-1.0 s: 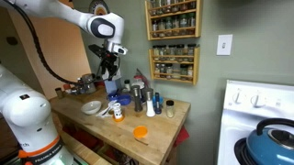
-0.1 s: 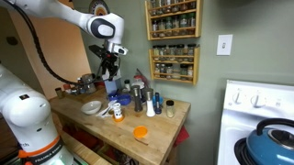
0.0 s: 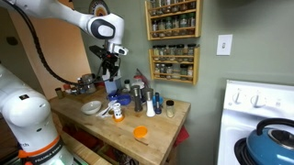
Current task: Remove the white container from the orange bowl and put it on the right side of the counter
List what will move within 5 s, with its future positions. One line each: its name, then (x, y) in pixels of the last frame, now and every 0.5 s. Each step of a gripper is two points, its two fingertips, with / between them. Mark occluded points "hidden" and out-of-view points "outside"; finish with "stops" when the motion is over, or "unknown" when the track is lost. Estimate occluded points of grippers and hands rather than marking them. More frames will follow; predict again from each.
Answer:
white container with black print: (118, 111) (118, 111) (118, 111) (118, 111) (118, 111) (118, 111) (117, 110) (116, 108) (118, 102) (125, 97) (135, 102)
gripper: (111, 81)/(105, 76) (114, 90)/(108, 83) (113, 92)/(107, 85) (117, 99)/(111, 92) (121, 105)/(114, 99) (120, 108)/(113, 104) (118, 111)/(113, 108) (118, 110)/(113, 107) (121, 92)/(116, 89) (127, 94)/(123, 90) (147, 105)/(144, 100)

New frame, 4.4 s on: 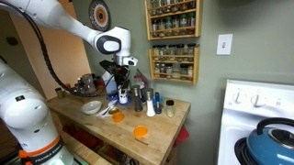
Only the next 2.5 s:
white container with black print: (123, 95) (133, 101) (144, 107) (154, 113) (158, 118) (159, 119)
gripper: (123, 93)/(119, 90) (145, 102)/(142, 98) (148, 106)/(145, 102) (152, 112)/(150, 107) (158, 116)/(155, 111) (160, 114)/(157, 106)

